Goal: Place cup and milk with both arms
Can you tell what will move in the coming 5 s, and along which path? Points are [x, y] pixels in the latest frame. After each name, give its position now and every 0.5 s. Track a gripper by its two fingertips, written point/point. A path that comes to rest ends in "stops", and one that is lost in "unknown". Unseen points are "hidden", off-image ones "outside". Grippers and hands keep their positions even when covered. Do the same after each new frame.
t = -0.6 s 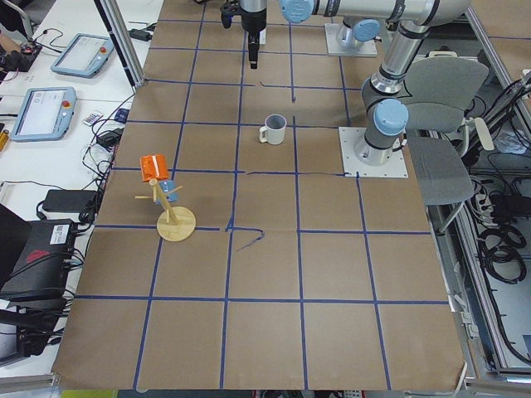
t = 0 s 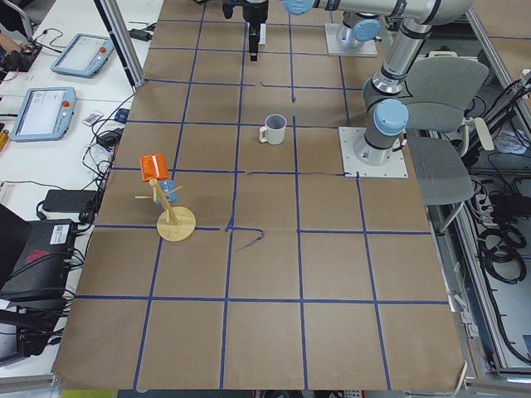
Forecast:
white mug: [274, 129] [274, 129] [274, 129] [274, 129] [274, 129] [274, 129] [274, 129] [266, 121] [255, 109] [234, 90] [221, 78]
right gripper: [254, 61]/[254, 56] [254, 61]/[254, 56] [255, 61]/[255, 56] [256, 65]/[256, 59] [263, 88]/[262, 82] [269, 112]/[268, 105] [273, 120]/[273, 114] [266, 112]/[264, 108] [253, 99]/[251, 95] [232, 80]/[229, 78] [218, 68]/[216, 66]

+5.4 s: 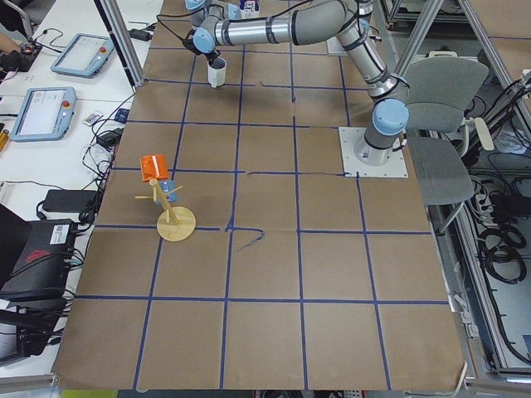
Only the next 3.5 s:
blue and white milk carton: [250, 16] [237, 20] [225, 25] [217, 36] [214, 46] [215, 48] stops
left gripper: outside outside [221, 12]/[221, 8] [217, 22]/[217, 17] [213, 32]/[213, 27] stops
right gripper: [214, 63]/[212, 61] [217, 63]/[214, 58] [220, 62]/[217, 56] [234, 62]/[232, 55] [244, 61]/[244, 54] [238, 59]/[238, 52] stops

